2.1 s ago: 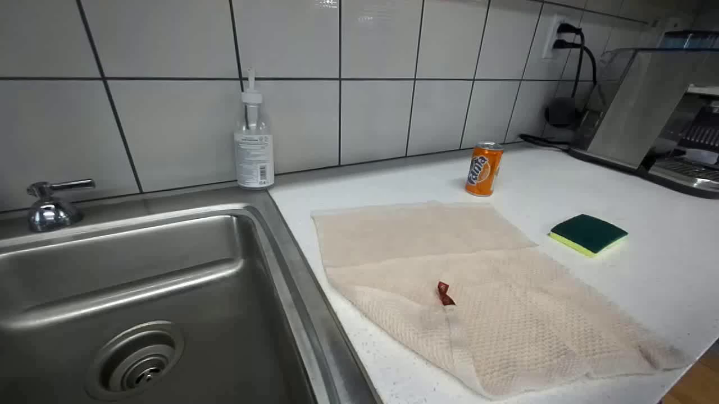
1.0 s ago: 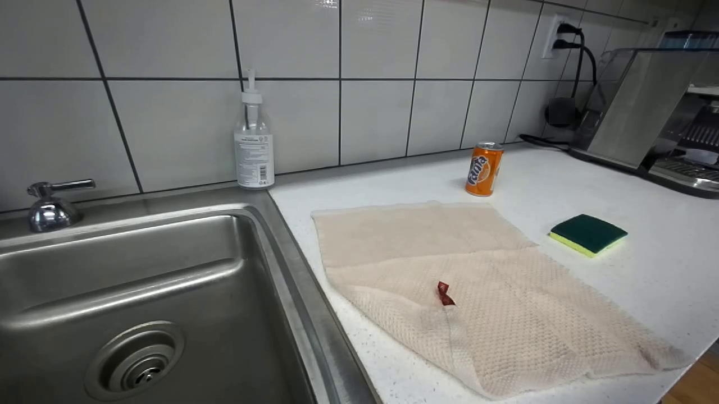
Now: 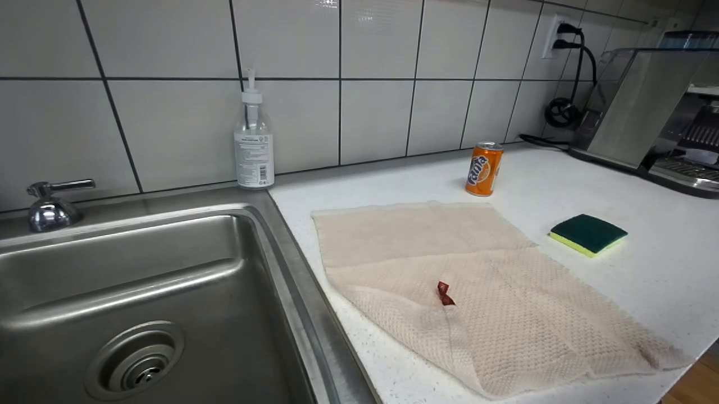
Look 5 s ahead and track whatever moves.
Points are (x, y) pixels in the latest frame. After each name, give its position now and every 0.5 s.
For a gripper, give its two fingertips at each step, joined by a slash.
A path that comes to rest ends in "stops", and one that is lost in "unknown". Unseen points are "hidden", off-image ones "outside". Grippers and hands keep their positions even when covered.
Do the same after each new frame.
gripper: outside outside outside/(561, 345) (604, 335)/(475, 310) (598, 333)/(471, 309) (594, 342)/(467, 315) (548, 352)/(438, 314) (515, 341)/(421, 299) (498, 340)/(414, 295) (484, 341)/(408, 292) (478, 338)/(406, 288)

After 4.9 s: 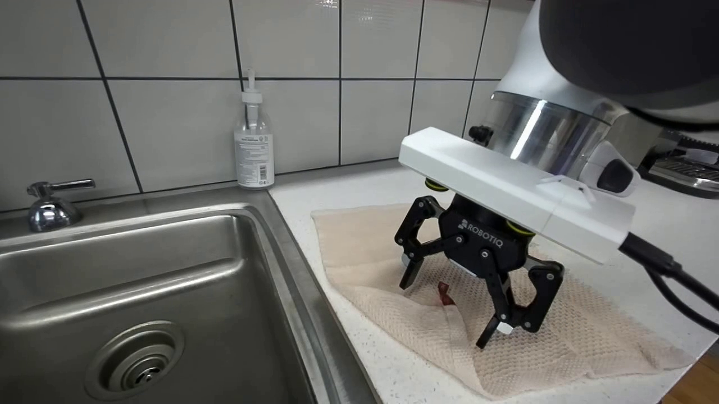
gripper: (478, 338)/(407, 288) (477, 342)/(406, 291) (470, 339)/(406, 292) (442, 329)/(419, 311) (430, 321)/(427, 318) (429, 321)/(426, 318) (426, 309)/(422, 307) (428, 311)/(424, 309) (451, 322)/(414, 299) (478, 327)/(403, 284) (478, 325)/(403, 282)

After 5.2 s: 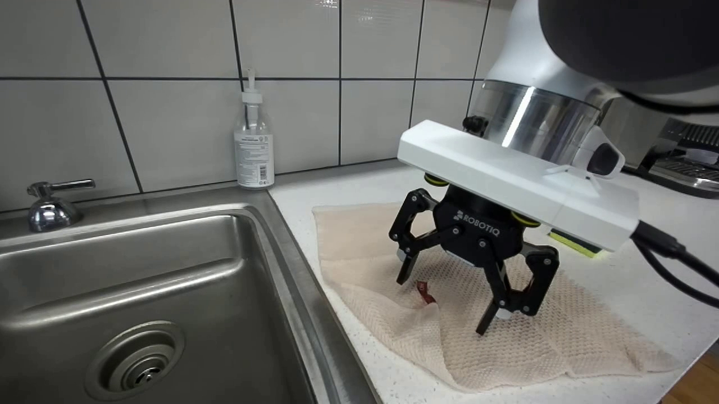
beige towel: (474, 295) (474, 295) (474, 295) (474, 294) (476, 289) (479, 284) (481, 279) (483, 275) (485, 270) (485, 267) (486, 263)
gripper: (477, 325)/(404, 283) (451, 321)/(419, 302) (435, 312)/(434, 311) (434, 304)/(433, 304) (431, 268)/(429, 267) (438, 233)/(436, 232) (451, 209)/(450, 208) (464, 193)/(463, 192) (470, 179)/(469, 178) (474, 173)/(473, 172) (472, 170)/(471, 169)

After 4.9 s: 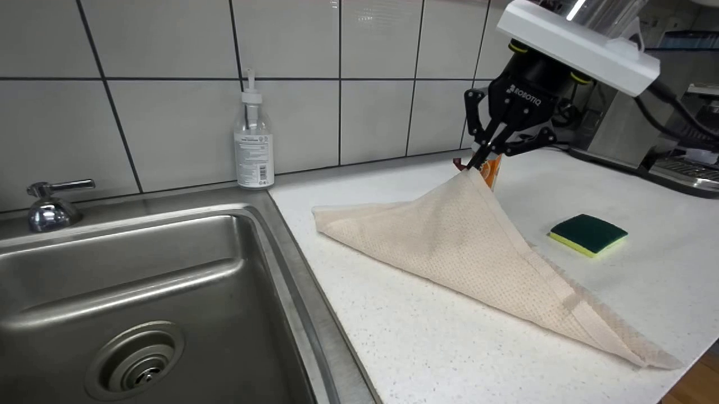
gripper: (472, 169)/(471, 169) (472, 171)/(471, 171) (475, 178)/(474, 177) (484, 182)/(484, 182) (486, 194)/(485, 193) (488, 196)/(487, 196) (490, 198)/(486, 196) (504, 204)/(475, 190) (513, 203)/(469, 182) (518, 200)/(472, 180) (526, 199)/(477, 178)

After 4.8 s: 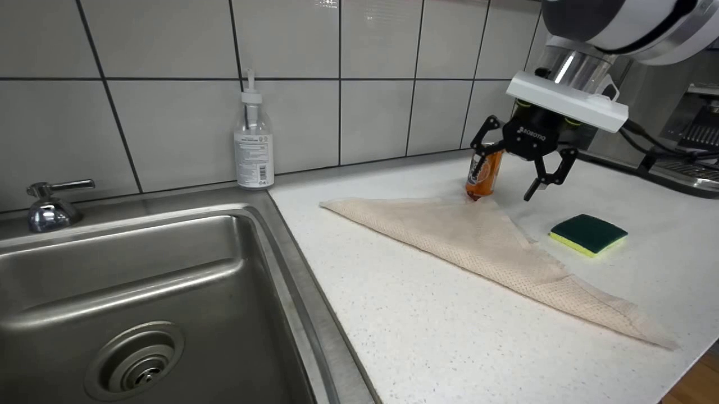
gripper: (524, 199)/(476, 178) (523, 197)/(474, 177) (518, 196)/(469, 180) (518, 196)/(470, 180) (506, 179)/(461, 167) (476, 167)/(437, 159) (441, 165)/(405, 163) (411, 168)/(376, 167) (390, 170)/(358, 173) (374, 178)/(344, 186) (367, 185)/(338, 198)

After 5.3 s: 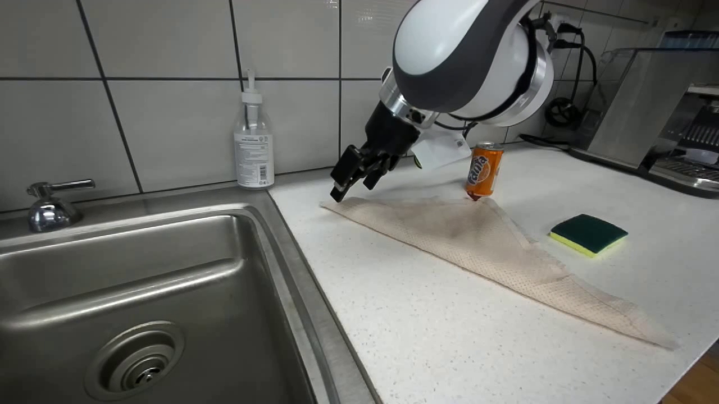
gripper: (364, 186)/(336, 199) (360, 190)/(333, 204) (357, 196)/(333, 209) (347, 203)/(339, 207) (342, 198)/(341, 198) (342, 186)/(342, 187) (342, 183)/(341, 183) (352, 177)/(352, 177) (364, 175)/(363, 175) (377, 176)/(376, 176) (388, 171)/(387, 171)

